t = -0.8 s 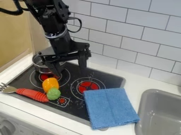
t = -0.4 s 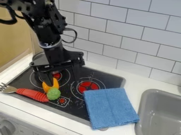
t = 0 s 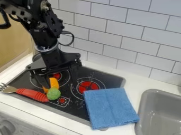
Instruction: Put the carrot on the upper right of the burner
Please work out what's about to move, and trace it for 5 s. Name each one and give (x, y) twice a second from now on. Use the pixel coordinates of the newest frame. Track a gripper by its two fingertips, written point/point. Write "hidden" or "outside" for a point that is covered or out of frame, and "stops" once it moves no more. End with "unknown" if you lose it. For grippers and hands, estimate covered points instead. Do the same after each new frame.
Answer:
orange and green toy carrot: (51, 88) (51, 88) (51, 88) (55, 87) (61, 74) (76, 74) (91, 74) (103, 74) (101, 74) stops
black robot gripper: (48, 89)/(75, 83) (47, 95)/(73, 89) (46, 100)/(71, 94) (49, 100)/(68, 95) (55, 85)/(71, 82) (70, 85)/(86, 83) (85, 85)/(100, 84) (96, 85)/(112, 84) (92, 88)/(114, 86) (89, 80)/(115, 76) (92, 70)/(116, 67)

